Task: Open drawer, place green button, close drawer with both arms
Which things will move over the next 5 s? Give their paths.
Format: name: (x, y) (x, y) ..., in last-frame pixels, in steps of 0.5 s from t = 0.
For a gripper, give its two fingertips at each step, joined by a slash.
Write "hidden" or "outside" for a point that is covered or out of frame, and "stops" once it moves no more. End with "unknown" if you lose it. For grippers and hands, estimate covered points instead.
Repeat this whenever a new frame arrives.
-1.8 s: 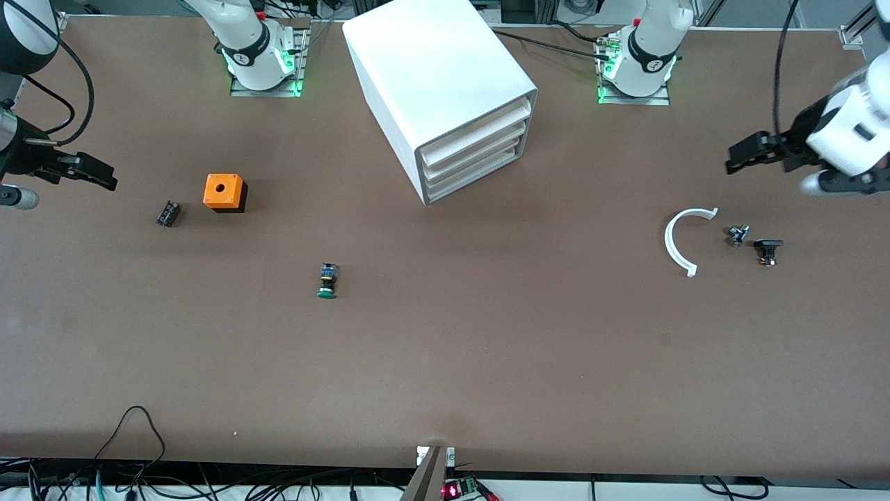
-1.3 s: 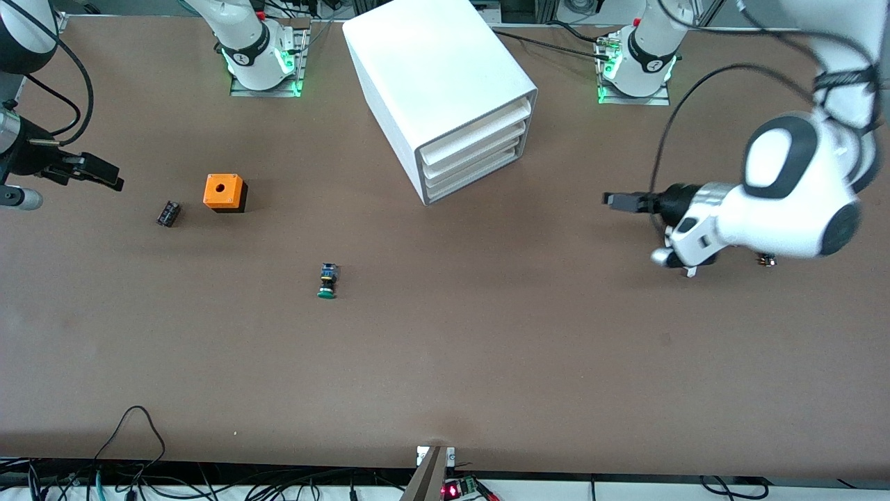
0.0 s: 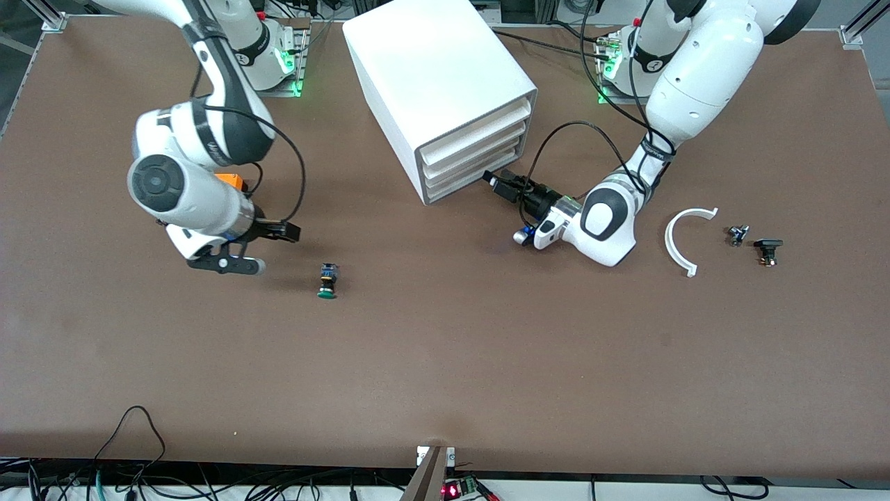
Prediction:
green push button: (328, 281) (328, 281) (328, 281) (328, 281) (328, 281) (327, 284) (324, 290) (351, 281) (380, 271) (412, 254) (457, 216)
white drawer: (451, 136) (461, 147) (472, 158) (487, 176) (496, 191) stops
robot's left gripper: (484, 174)/(500, 172) (469, 156)/(485, 156) (473, 159)/(478, 160) (519, 210)/(522, 211) (558, 231)/(573, 235) (645, 215)/(681, 227) (717, 156)/(769, 167) (692, 178)/(740, 189) (685, 193)/(730, 204) stops
robot's right gripper: (251, 233)/(291, 239) (281, 251)/(319, 256) (298, 260)/(335, 262) (305, 264)/(342, 266) (306, 267)/(340, 269) (317, 268)/(332, 269) (319, 276)/(332, 276) (313, 287)/(328, 285) (343, 278)/(355, 268) (390, 258)/(398, 244) (433, 229)/(435, 215)

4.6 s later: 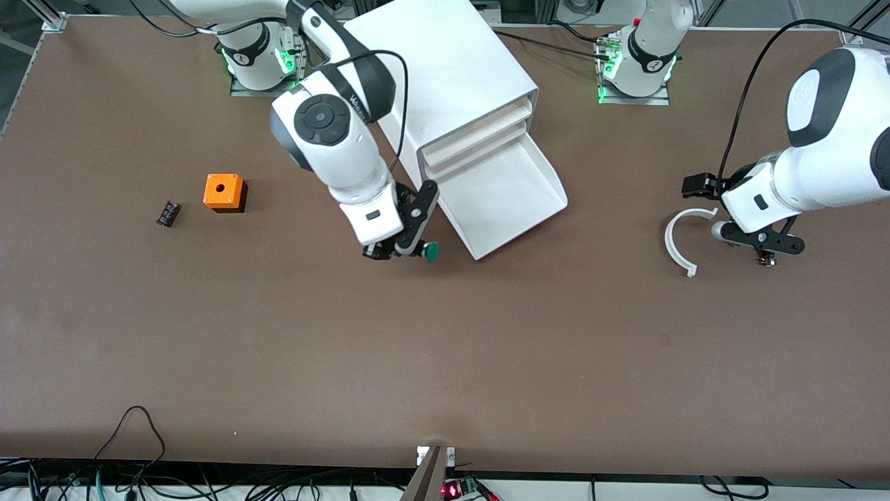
green push button: (420, 249) (463, 210) (487, 181) (489, 187) (492, 194) (494, 199) (494, 200) (494, 200) (476, 180) hidden hidden
white drawer: (496, 191) (496, 191) (496, 191) (496, 191) (496, 191) (496, 191) (496, 191) (496, 191) (477, 168) (466, 155) (457, 144)
robot's left gripper: (685, 193)/(731, 204) (683, 193)/(728, 204) (684, 193)/(730, 204) (686, 199)/(732, 209) (686, 201)/(732, 212) (669, 216)/(714, 222) (609, 256)/(650, 253) (542, 269)/(577, 261) (493, 240)/(524, 229) (460, 200)/(492, 189) (476, 221)/(508, 207)
robot's right gripper: (397, 253)/(404, 239) (439, 224)/(440, 210) (467, 198)/(465, 186) (467, 207)/(463, 195) (476, 210)/(473, 199) (479, 210)/(475, 197) (477, 217)/(474, 184) (445, 236)/(461, 201) (342, 278)/(380, 248) (257, 263)/(307, 259) (172, 250)/(222, 262)

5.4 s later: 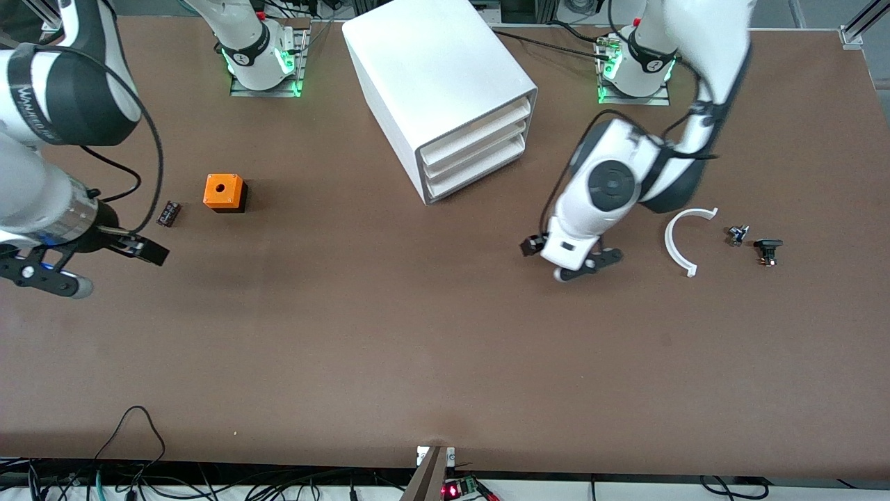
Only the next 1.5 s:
robot's left gripper: (530, 250)/(567, 237) (625, 212)/(673, 207) (717, 173)/(774, 174) (736, 174)/(793, 173)
robot's right gripper: (109, 241)/(160, 260) (50, 218)/(105, 234) (35, 202)/(88, 215) (33, 194)/(87, 203)

